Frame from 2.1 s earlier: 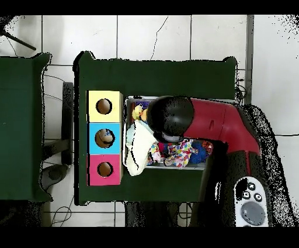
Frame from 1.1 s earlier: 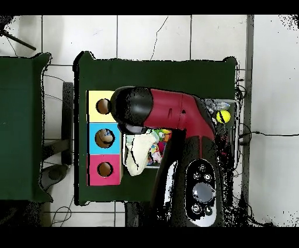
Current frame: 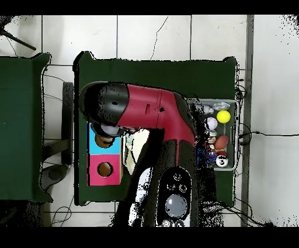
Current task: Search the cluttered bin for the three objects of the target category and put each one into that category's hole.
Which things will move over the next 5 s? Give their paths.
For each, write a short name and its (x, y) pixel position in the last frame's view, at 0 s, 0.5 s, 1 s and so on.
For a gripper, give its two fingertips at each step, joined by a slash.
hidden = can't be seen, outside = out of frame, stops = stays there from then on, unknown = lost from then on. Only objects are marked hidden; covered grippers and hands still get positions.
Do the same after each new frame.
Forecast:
gripper: (123, 122)/(128, 124) (122, 122)/(127, 124) (124, 118)/(128, 120) (116, 115)/(121, 117) (111, 118)/(116, 121) (115, 125)/(120, 128) (118, 130)/(123, 133) (115, 136)/(119, 139) (107, 138)/(111, 141) (106, 137)/(110, 140) (109, 133)/(113, 136)

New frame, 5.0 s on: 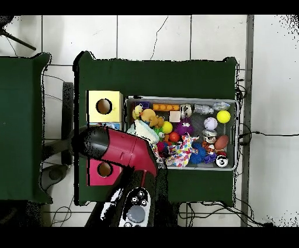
crushed plastic bottle with blue label: (113, 129) (111, 127) (102, 126) (102, 130) (104, 135) (105, 137) stops
gripper: (109, 133)/(113, 136) (108, 130)/(111, 133) (100, 130)/(104, 133) (99, 135)/(103, 138) (105, 145)/(108, 148) (106, 146)/(109, 149) (105, 144)/(108, 147) (104, 139)/(107, 143) (107, 135)/(109, 138) (109, 134)/(112, 138) (105, 134)/(112, 141)

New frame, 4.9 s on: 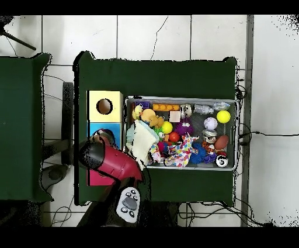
gripper: (105, 134)/(112, 141) (105, 135)/(111, 142) (102, 147)/(109, 155) (114, 153)/(121, 160) (155, 151)/(161, 159) (184, 152)/(189, 160) (181, 155)/(187, 162) (175, 157)/(181, 163) (175, 158)/(181, 163) (177, 158)/(183, 164) (179, 163)/(186, 169)

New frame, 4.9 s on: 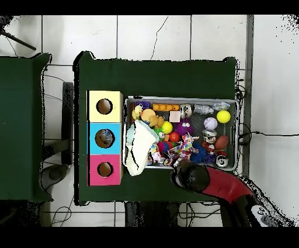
gripper: (178, 161)/(185, 167) (183, 160)/(190, 166) (188, 147)/(196, 153) (191, 133)/(199, 138) (191, 120)/(200, 124) (196, 108)/(205, 111) (206, 104)/(215, 106) (211, 107)/(219, 110) (214, 114)/(222, 116) (216, 112)/(224, 114) (211, 108)/(219, 109)

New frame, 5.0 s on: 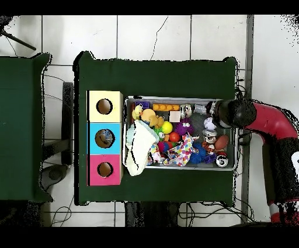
gripper: (210, 107)/(219, 109) (209, 109)/(218, 111) (215, 113)/(224, 115) (219, 115)/(227, 118) (220, 118)/(228, 121) (216, 115)/(224, 118) (208, 110)/(216, 113) (201, 105)/(209, 107) (202, 105)/(211, 106) (210, 107)/(218, 108) (218, 106)/(226, 108)

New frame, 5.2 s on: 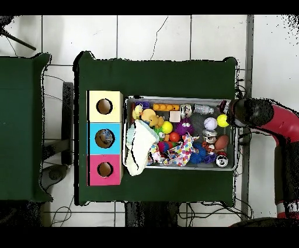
gripper: (222, 107)/(230, 109) (226, 106)/(234, 108) (226, 106)/(234, 108) (225, 106)/(234, 108) (223, 107)/(232, 108) (221, 106)/(230, 108) (215, 110)/(223, 111) (215, 109)/(223, 111) (215, 109)/(224, 111) (216, 109)/(224, 111) (218, 108)/(226, 110)

